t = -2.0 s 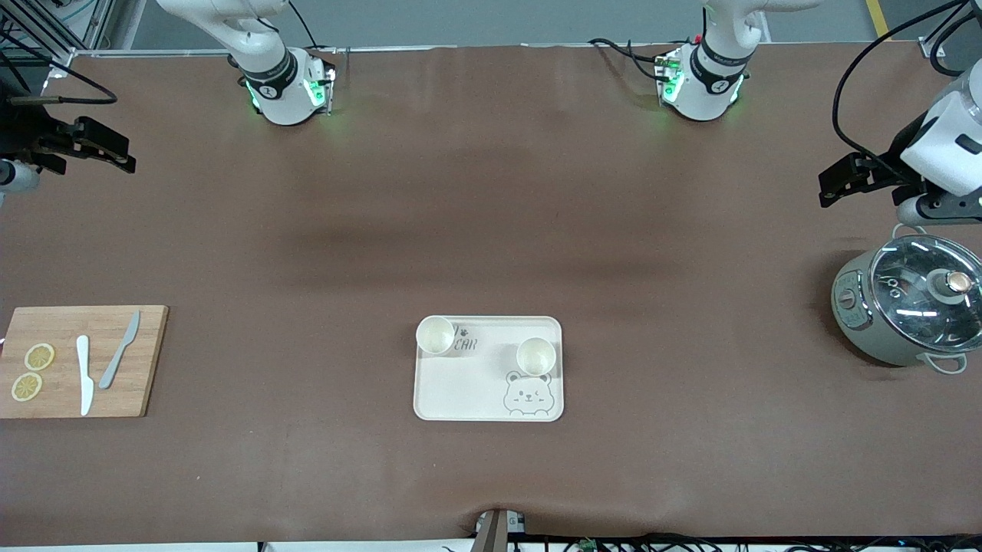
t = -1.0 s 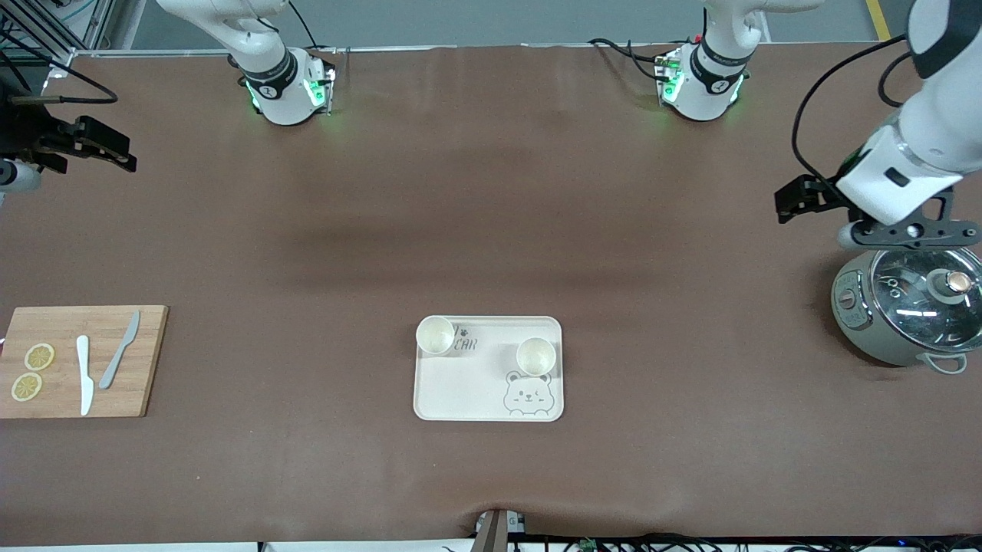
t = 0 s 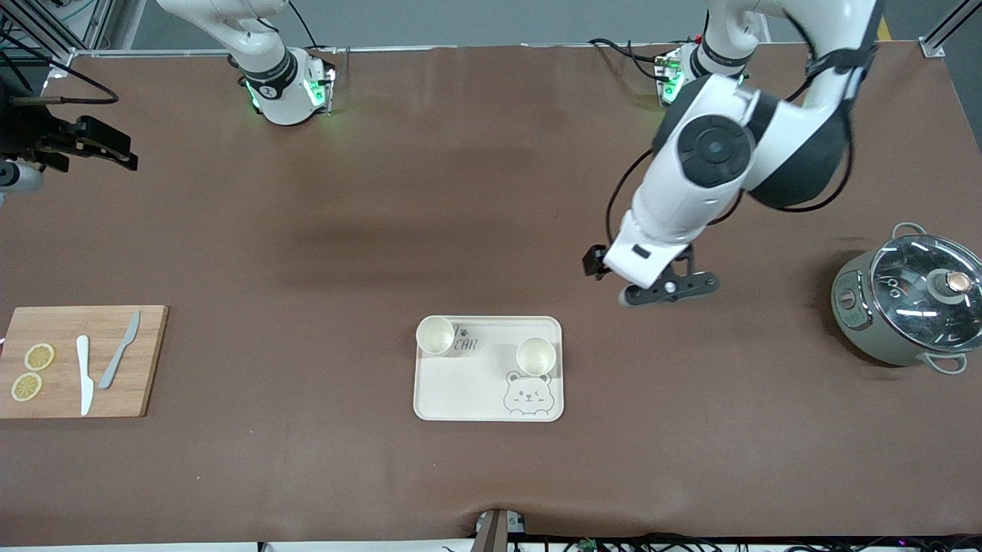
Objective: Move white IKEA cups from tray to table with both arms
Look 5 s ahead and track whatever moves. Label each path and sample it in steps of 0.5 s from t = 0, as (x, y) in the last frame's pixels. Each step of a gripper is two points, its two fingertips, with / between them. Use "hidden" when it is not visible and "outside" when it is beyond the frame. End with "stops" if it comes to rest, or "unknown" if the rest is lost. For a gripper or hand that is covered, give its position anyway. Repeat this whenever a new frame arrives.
white cup: (535, 356) (535, 356) (535, 356) (532, 352) (528, 348) (598, 334) (670, 321) (707, 305) (711, 296) stops
robot's left gripper: (597, 276)/(648, 267) (559, 318)/(597, 309) (546, 345)/(578, 337) (529, 349)/(550, 343) (541, 344)/(543, 343) (620, 340)/(621, 339) (712, 323)/(713, 322) (727, 295)/(728, 295) (721, 294)/(729, 290) (732, 309)/(767, 294) (784, 305)/(832, 292)
robot's right gripper: (71, 166)/(134, 164) (72, 166)/(135, 164) (74, 169)/(136, 167) (80, 174)/(142, 172) (91, 189)/(150, 188) (109, 221)/(162, 222) (153, 274)/(199, 275) (254, 293)/(294, 310) (363, 317)/(394, 345) (385, 322)/(414, 350) (411, 325)/(426, 338)

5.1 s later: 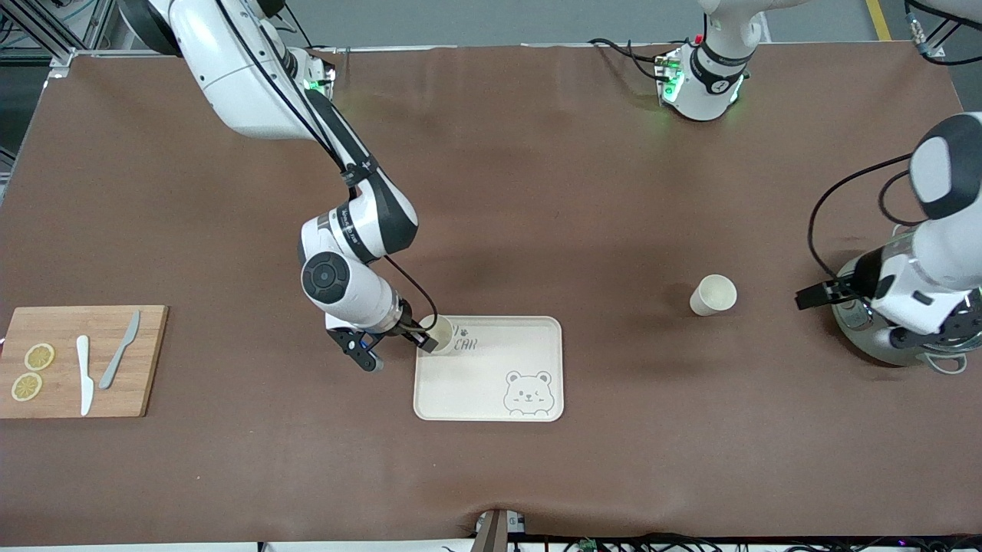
white cup: (437, 334) (434, 374) (462, 354) (441, 366) (448, 362) (445, 373) (442, 374) (438, 375) (435, 376) (431, 377) (437, 370)
robot's left gripper: (799, 304)/(849, 292) (847, 273)/(905, 262) (868, 239)/(930, 227) (842, 196)/(908, 187) (832, 182)/(897, 174) (833, 183)/(896, 175) stops
robot's right gripper: (413, 327)/(424, 337) (413, 332)/(420, 338) (411, 335)/(426, 351) (428, 337)/(439, 357) (443, 343)/(453, 362) (444, 351)/(448, 359) (444, 353)/(447, 359) (435, 347)/(448, 371) (433, 349)/(448, 374) (429, 336)/(448, 366) (421, 339)/(443, 373)

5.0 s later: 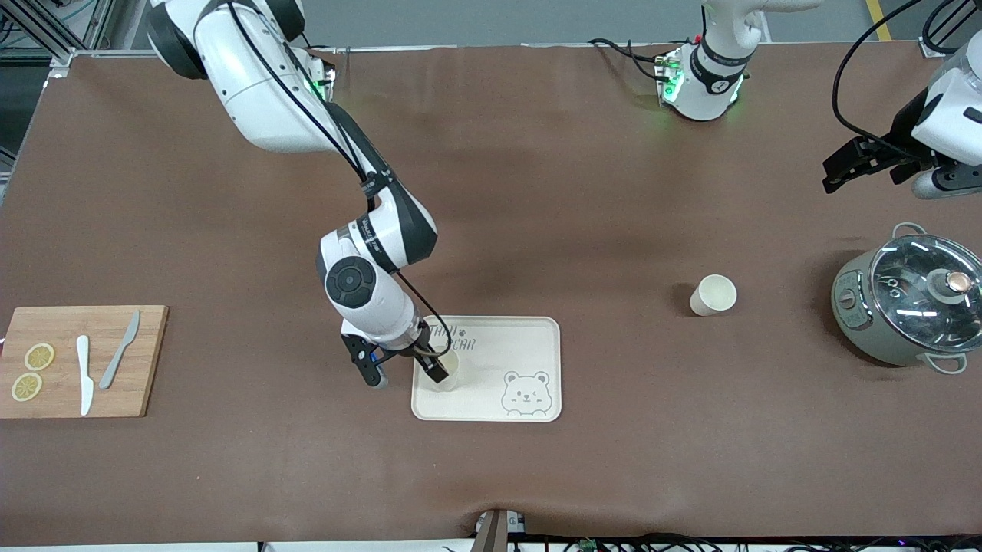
white cup: (437, 370) (434, 376) (425, 374) (359, 339) (293, 303) (253, 288) (236, 280) stops
robot's right gripper: (420, 340)/(443, 374) (419, 357)/(430, 376) (419, 360)/(420, 360) (356, 329)/(356, 329) (268, 294)/(269, 295) (230, 283)/(231, 283) (212, 277)/(213, 277) (209, 274)/(227, 278) (157, 290)/(199, 294) (112, 271)/(166, 271) (114, 190)/(176, 190)

